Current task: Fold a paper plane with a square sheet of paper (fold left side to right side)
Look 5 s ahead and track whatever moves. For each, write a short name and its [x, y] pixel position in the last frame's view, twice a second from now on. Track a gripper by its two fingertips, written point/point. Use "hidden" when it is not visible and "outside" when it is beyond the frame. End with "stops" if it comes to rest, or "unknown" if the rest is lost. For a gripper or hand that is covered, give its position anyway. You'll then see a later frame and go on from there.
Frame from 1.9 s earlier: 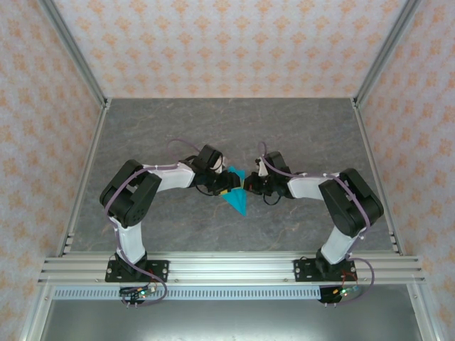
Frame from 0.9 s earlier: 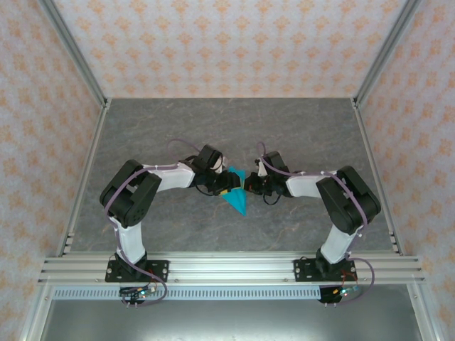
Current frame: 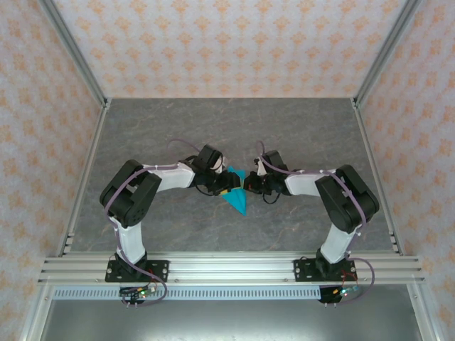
robot's left gripper: [231, 191]/[240, 187] [231, 188]/[237, 186] [238, 182]/[240, 181] [238, 185]/[240, 184] stops
robot's right gripper: [244, 187]/[244, 187] [244, 187]/[244, 187] [244, 187]/[244, 187] [244, 187]/[244, 187] [244, 187]/[244, 187] [245, 182]/[248, 183] [236, 195]/[238, 195] [237, 203]/[239, 203] [239, 204]/[241, 204] [240, 207]/[243, 207] [247, 216]/[250, 217]

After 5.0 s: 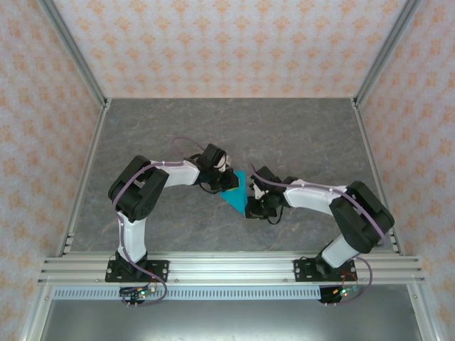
robot's right gripper: [248, 217]/[250, 217] [242, 204]/[245, 205] [237, 205]/[239, 206] [242, 206]/[244, 207] [244, 206]/[246, 206] [236, 208]/[239, 208] [237, 208]/[240, 209] [239, 210]/[241, 210] [240, 210]/[243, 211] [242, 211]/[245, 211] [245, 213]/[247, 213]

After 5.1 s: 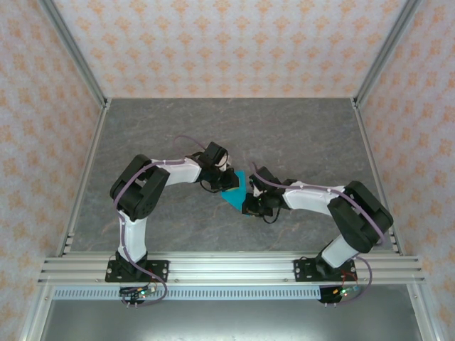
robot's left gripper: [236, 188]/[238, 187] [236, 188]/[238, 187] [236, 188]/[238, 187] [236, 187]/[238, 187] [234, 178]/[236, 177] [244, 197]/[245, 196] [244, 200]/[244, 199] [241, 197]/[241, 197] [236, 189]/[236, 189] [232, 183]/[235, 182] [229, 174]/[232, 174]

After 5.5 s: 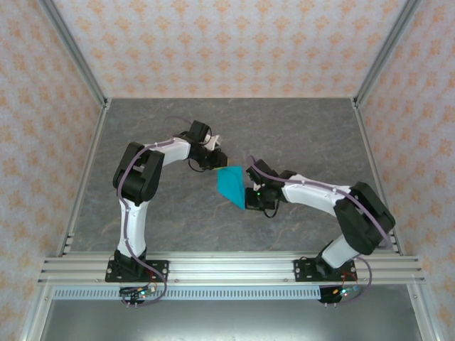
blue folded paper: [231, 184] [231, 184] [231, 184] [231, 184] [231, 183] [231, 182] [232, 182] [232, 182] [232, 175] [234, 148] [235, 137]
robot's left gripper: [224, 167]/[227, 166] [222, 160]/[228, 158] [222, 170]/[227, 169] [231, 182]/[234, 181] [230, 172]/[232, 172] [224, 163]/[228, 161] [216, 160]/[224, 159] [228, 179]/[235, 177] [237, 173]/[239, 173] [234, 132]/[234, 132] [238, 125]/[238, 125]
robot's right gripper: [248, 207]/[249, 207] [235, 189]/[236, 189] [240, 194]/[241, 194] [240, 196]/[242, 196] [240, 196]/[241, 196] [239, 195]/[240, 196] [241, 177]/[248, 178] [253, 173]/[263, 175] [260, 175]/[273, 180] [261, 160]/[268, 169] [242, 156]/[246, 163]

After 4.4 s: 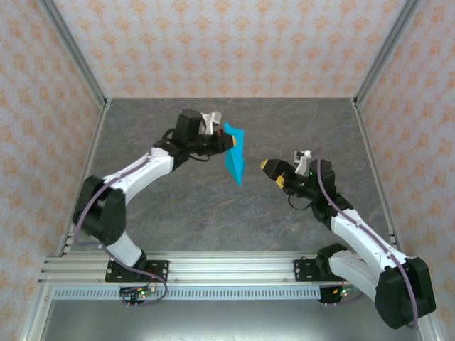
blue folded paper: [234, 151] [235, 136] [238, 138] [243, 152] [247, 166] [242, 174] [240, 181] [239, 183] stops
robot's left gripper: [236, 144]/[236, 143] [236, 125]/[237, 125] [241, 127]/[242, 126] [205, 135]/[220, 133] [150, 146]/[170, 142] [152, 149]/[173, 146] [195, 165]/[211, 163] [227, 179]/[238, 175] [239, 169]/[241, 168] [229, 170]/[229, 170] [231, 171]/[231, 171]
robot's right gripper: [262, 165]/[273, 176] [245, 157]/[249, 164] [244, 155]/[244, 156] [251, 163]/[252, 163] [252, 181]/[252, 181] [244, 196]/[249, 188] [250, 187]/[274, 180] [270, 177]/[286, 187] [263, 176]/[277, 185] [252, 173]/[263, 179] [246, 171]/[252, 176]

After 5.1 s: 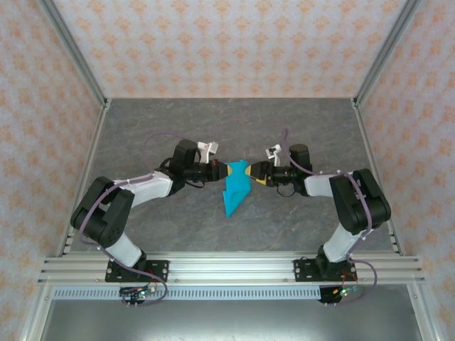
blue folded paper: [237, 185] [238, 185] [238, 191] [239, 192] [242, 195] [241, 194] [240, 193] [240, 193] [241, 194] [243, 193] [244, 188]
robot's left gripper: [231, 171]/[231, 171] [232, 172]/[232, 172] [232, 177]/[232, 177] [232, 178]/[232, 178] [218, 176]/[228, 176] [223, 198]/[236, 206] [236, 205]/[248, 214] [235, 208]/[242, 213] [237, 212]/[240, 215] [238, 213]/[239, 214] [242, 205]/[242, 205]
robot's right gripper: [246, 172]/[251, 177] [243, 174]/[246, 177] [245, 180]/[247, 181] [246, 184]/[248, 185] [252, 190]/[252, 190] [252, 187]/[252, 187] [251, 188]/[251, 188] [251, 187]/[251, 187] [251, 187]/[251, 187] [256, 177]/[261, 180] [279, 169]/[294, 177]

